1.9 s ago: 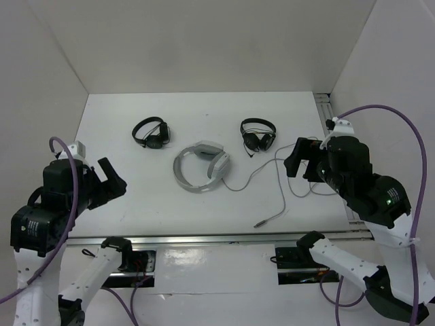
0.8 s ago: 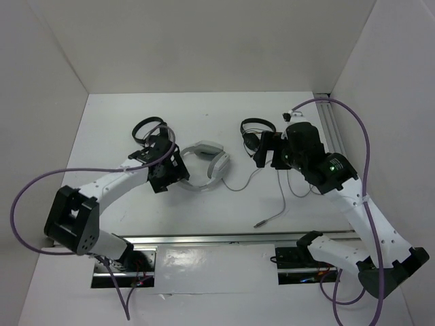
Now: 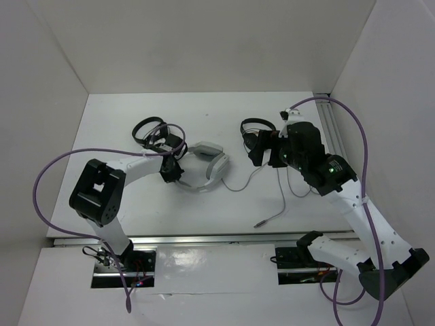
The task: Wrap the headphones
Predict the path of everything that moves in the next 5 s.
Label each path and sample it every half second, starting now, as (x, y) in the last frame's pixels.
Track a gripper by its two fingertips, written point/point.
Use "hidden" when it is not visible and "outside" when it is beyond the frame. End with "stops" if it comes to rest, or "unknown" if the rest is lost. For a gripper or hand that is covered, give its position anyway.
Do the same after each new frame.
white headphones with grey cable: (201, 166) (172, 136) (170, 141) (168, 142) (166, 141) (164, 138) (163, 132) (181, 128) (170, 117) (153, 117) (161, 127)
robot's left gripper: (175, 179)/(175, 179) (142, 155)/(142, 155) (134, 153)/(135, 153) (135, 154)/(135, 154) (130, 154)/(130, 154) (128, 150)/(128, 150) (126, 145)/(126, 145) (168, 156)/(168, 156) (155, 137)/(155, 137) (136, 145)/(136, 145) (131, 151)/(131, 151)
robot's right gripper: (250, 154)/(273, 153) (236, 172)/(252, 161) (216, 174)/(226, 161) (208, 172)/(218, 159) (212, 166)/(224, 148) (206, 153)/(217, 139) (218, 145)/(218, 145) (206, 151)/(206, 151) (178, 177)/(178, 177) (168, 202)/(168, 202) (166, 198)/(166, 198)

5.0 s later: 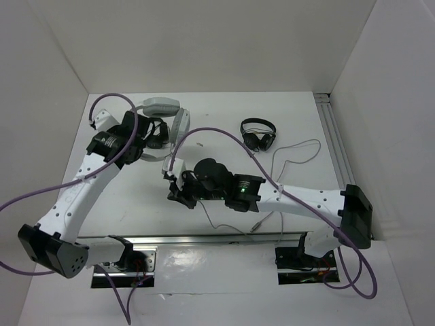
white headphones with grey cable: (162, 128) (175, 150) (209, 174) (211, 195) (204, 193) (205, 172) (208, 154) (193, 103) (167, 83) (172, 128) (195, 160)
robot's left gripper: (130, 150)/(131, 150) (142, 164)/(143, 164) (180, 168)/(180, 168) (181, 180)/(181, 180) (172, 177)/(172, 177) (170, 164)/(170, 164) (166, 140)/(166, 140) (160, 105)/(160, 105) (128, 96)/(128, 96) (130, 131)/(130, 131) (163, 169)/(163, 169)
robot's right gripper: (167, 198)/(167, 198) (197, 161)/(197, 161) (229, 125)/(229, 125) (240, 97)/(241, 95) (240, 105)/(240, 105) (226, 109)/(226, 109) (181, 149)/(181, 149) (170, 173)/(170, 172) (184, 194)/(184, 194) (185, 194)/(185, 194) (229, 141)/(229, 141)

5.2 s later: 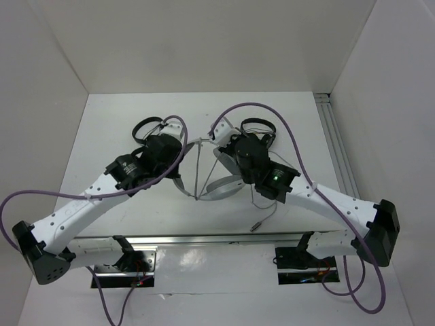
white headphones with grey cable: (209, 170) (219, 182) (214, 171) (203, 127) (182, 96) (180, 130) (203, 171) (221, 171) (226, 170) (216, 185) (210, 165)
robot's left gripper: (175, 166)/(176, 166) (185, 169)/(185, 169) (177, 155)/(177, 155) (172, 117)/(172, 117) (144, 92)/(144, 91) (146, 132)/(146, 132) (169, 169)/(169, 169) (191, 175)/(191, 175) (189, 167)/(189, 167) (181, 174)/(181, 174) (175, 158)/(175, 158)
robot's right gripper: (238, 130)/(238, 130) (233, 123)/(233, 123) (213, 127)/(214, 126) (179, 166)/(180, 164) (182, 214)/(182, 214) (189, 198)/(189, 198) (241, 114)/(241, 114) (249, 89)/(249, 89) (260, 84)/(260, 84) (234, 97)/(234, 97) (206, 125)/(206, 125)

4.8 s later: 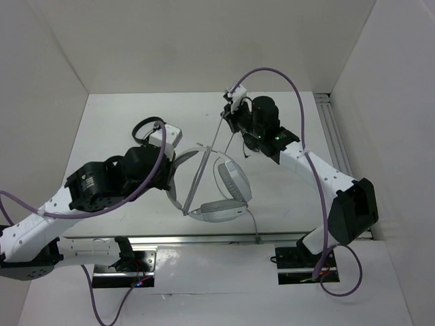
white headphones with grey cable: (210, 185) (211, 127) (181, 103) (184, 127) (205, 153) (224, 165) (219, 164) (208, 165) (205, 156) (201, 146) (196, 141)
robot's left gripper: (174, 169)/(174, 169) (177, 116)/(177, 116) (135, 84)/(135, 84) (143, 139)/(143, 139) (165, 172)/(165, 172) (193, 160)/(193, 160) (181, 150)/(181, 150) (172, 143)/(172, 143) (166, 131)/(166, 131) (158, 126)/(158, 126) (152, 124)/(153, 124)
robot's right gripper: (222, 114)/(222, 114) (182, 157)/(182, 157) (183, 203)/(183, 203) (193, 208)/(193, 208) (219, 138)/(219, 138) (242, 109)/(242, 109) (223, 116)/(223, 116) (202, 126)/(202, 125) (182, 151)/(183, 150) (183, 162)/(185, 159) (186, 164)/(187, 159)

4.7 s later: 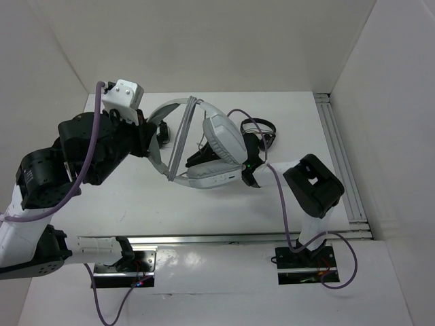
white headphones with grey cable: (198, 144) (196, 140) (196, 129) (200, 115) (198, 156) (204, 188) (209, 215) (209, 234) (209, 229) (210, 218) (194, 194)
robot's left gripper: (154, 124)/(154, 124) (150, 123)/(151, 123) (144, 120)/(144, 120) (161, 112)/(161, 112) (162, 153)/(162, 153) (184, 178)/(184, 178) (194, 202)/(194, 202) (191, 208)/(191, 208) (191, 205)/(191, 205) (187, 197)/(187, 197) (169, 184)/(169, 184)
robot's right gripper: (185, 164)/(187, 160) (187, 165)/(188, 161) (189, 165)/(189, 164) (178, 204)/(178, 203) (174, 215)/(174, 215) (188, 221)/(189, 221) (201, 218)/(201, 217) (208, 213)/(209, 208) (215, 216)/(216, 201) (224, 204)/(234, 179) (218, 178)/(236, 154)

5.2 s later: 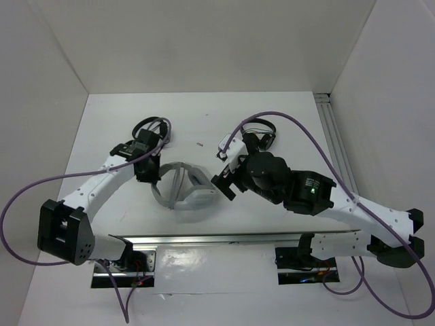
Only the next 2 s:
white headphones with grey cable: (185, 186) (149, 179) (146, 180) stops
robot's left gripper: (154, 182)/(154, 182) (118, 187)/(118, 187) (112, 190)/(122, 185) (99, 179)/(120, 165) (99, 179)/(123, 170)
robot's right gripper: (217, 179)/(235, 155) (216, 184)/(234, 160) (216, 187)/(233, 162) (214, 178)/(236, 159) (230, 181)/(253, 167)

